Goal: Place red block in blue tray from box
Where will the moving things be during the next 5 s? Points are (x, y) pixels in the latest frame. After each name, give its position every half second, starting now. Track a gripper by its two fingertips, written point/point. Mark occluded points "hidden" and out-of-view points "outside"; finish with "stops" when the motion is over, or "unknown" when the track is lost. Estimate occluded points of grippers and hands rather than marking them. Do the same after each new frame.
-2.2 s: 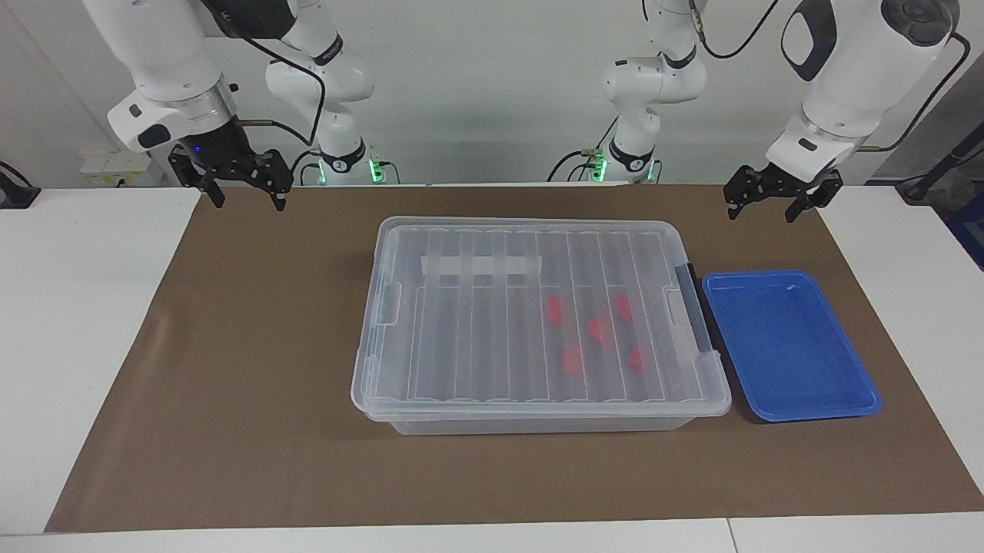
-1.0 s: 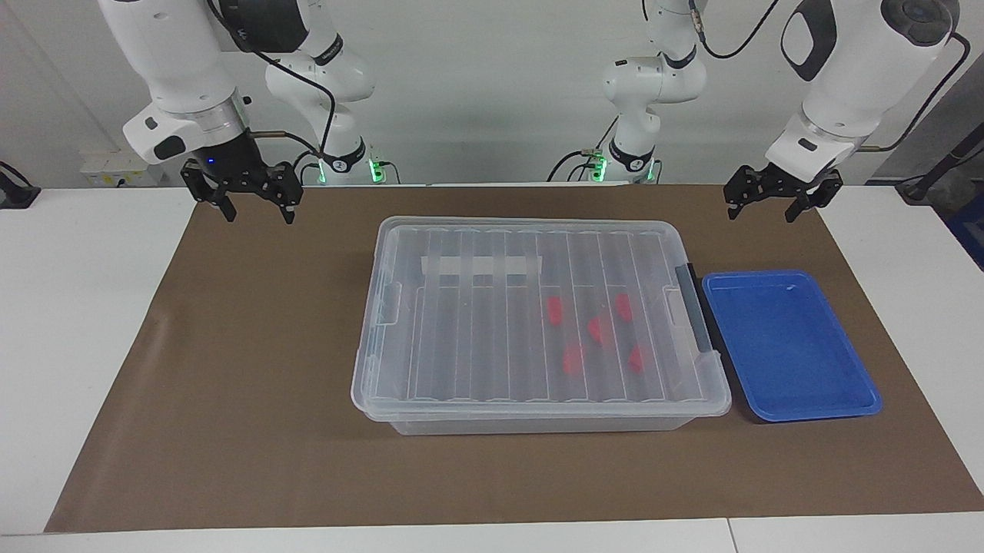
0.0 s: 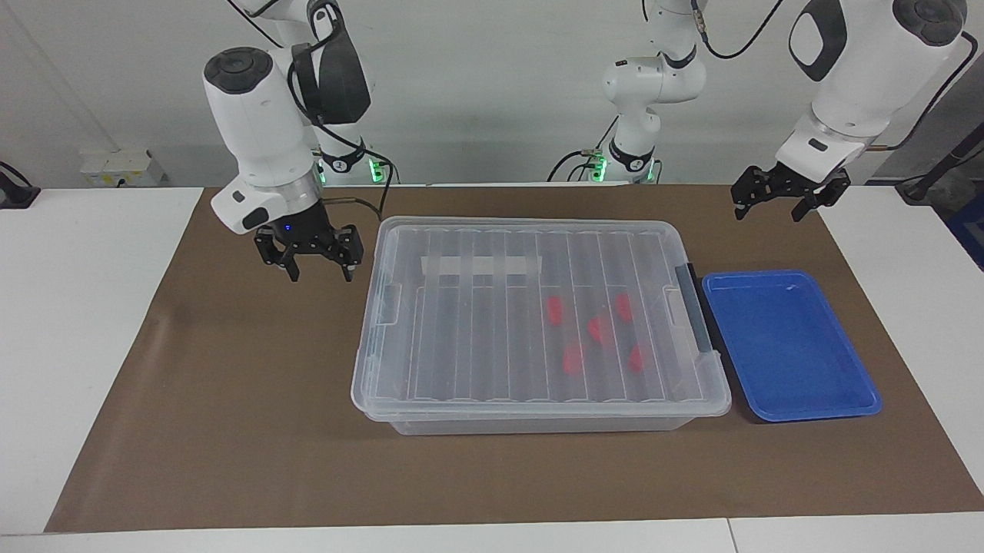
clear plastic lid: (535, 312) (535, 312) (535, 312) (523, 312) (505, 312) (473, 312) (441, 312) (403, 310) (395, 310) stops
robot's left gripper: (749, 215)/(802, 215) (747, 215)/(800, 216) (752, 220)/(805, 220) (752, 223)/(806, 223) (752, 230)/(805, 228) (702, 263)/(748, 253) (651, 303)/(693, 289) (638, 325)/(675, 307) (615, 327)/(648, 309) (601, 332)/(633, 314) (587, 344)/(618, 325)
robot's right gripper: (310, 296)/(359, 296) (331, 307)/(377, 306) (334, 309)/(379, 308) (328, 310)/(373, 310) (298, 316)/(345, 313) (264, 320)/(312, 314) (232, 323)/(281, 314) (201, 323)/(250, 310) (196, 323)/(246, 310) (215, 292)/(268, 284) (232, 255)/(286, 255)

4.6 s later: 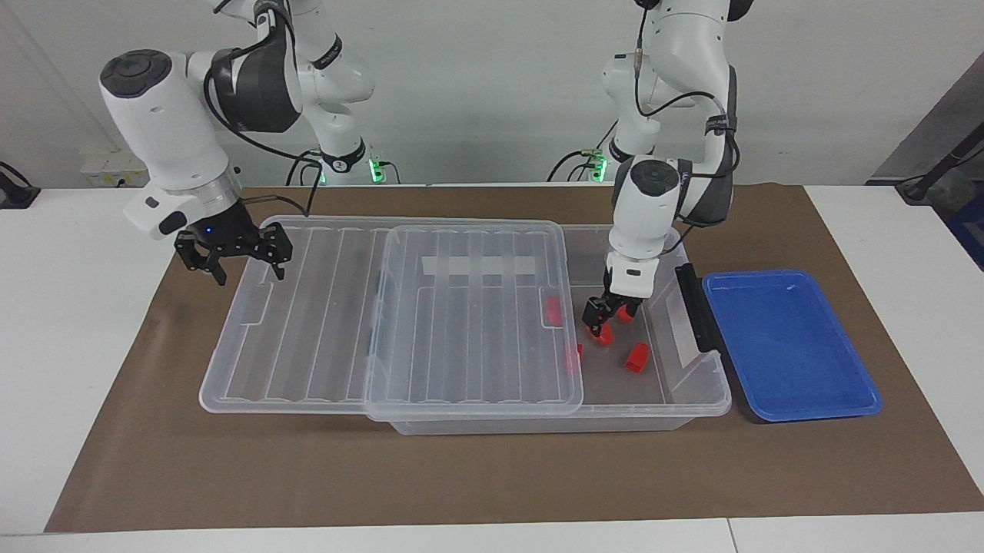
red block: (601, 333) (601, 333) (601, 333) (604, 333) (608, 332) (623, 314) (728, 273) (802, 279) (808, 302) (779, 337) (775, 341)
robot's left gripper: (598, 335)/(630, 317) (588, 344)/(620, 326) (588, 345)/(622, 328) (592, 345)/(617, 333) (600, 342)/(612, 336) (625, 305)/(639, 297) (720, 262)/(737, 256) (809, 273)/(827, 271) (792, 315)/(809, 313) (771, 341)/(786, 340) (767, 346)/(782, 344)
robot's right gripper: (224, 281)/(278, 276) (230, 247)/(284, 248) (226, 218)/(281, 219) (226, 217)/(282, 219) (224, 217)/(280, 219) (223, 217)/(279, 219) (218, 218)/(273, 220) (186, 258)/(239, 262) (173, 302)/(222, 304) (180, 319)/(222, 319) (219, 324)/(220, 324)

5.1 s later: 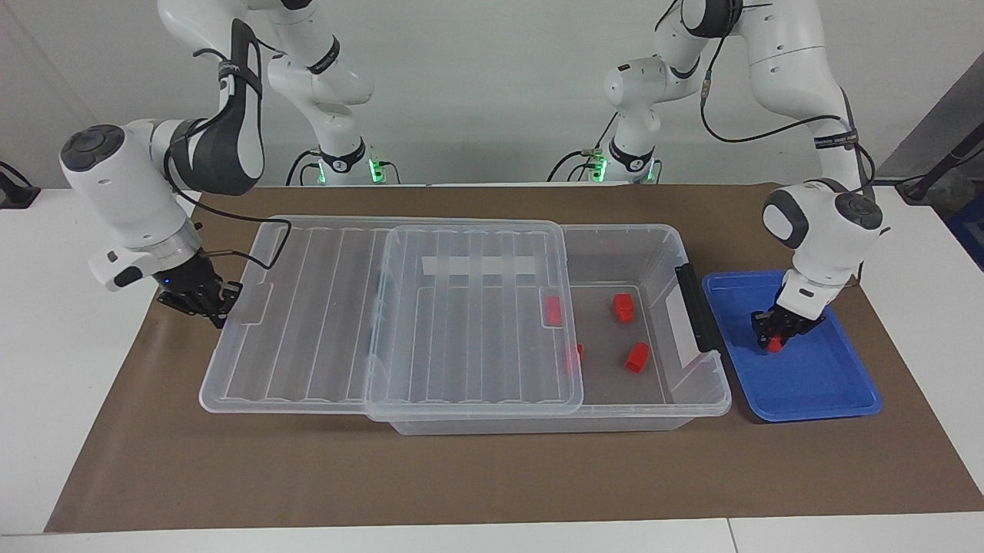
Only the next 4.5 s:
clear plastic lid: (395, 310) (437, 310) (483, 310) (520, 311) (536, 312) stops
robot's left gripper: (764, 347)/(779, 345) (762, 348)/(776, 346) (757, 348)/(781, 345) (758, 345)/(786, 342) (790, 305)/(830, 303) (788, 256)/(838, 256) (775, 218)/(829, 220) (738, 213)/(793, 219) (727, 208)/(783, 214) (724, 208)/(781, 215)
robot's right gripper: (227, 324)/(227, 324) (265, 324)/(266, 324) (311, 320)/(312, 320) (350, 313)/(350, 313) (363, 310)/(363, 310) (330, 313)/(351, 309) (242, 284)/(295, 282) (221, 239)/(277, 242) (216, 220)/(273, 223) (222, 216)/(278, 219)

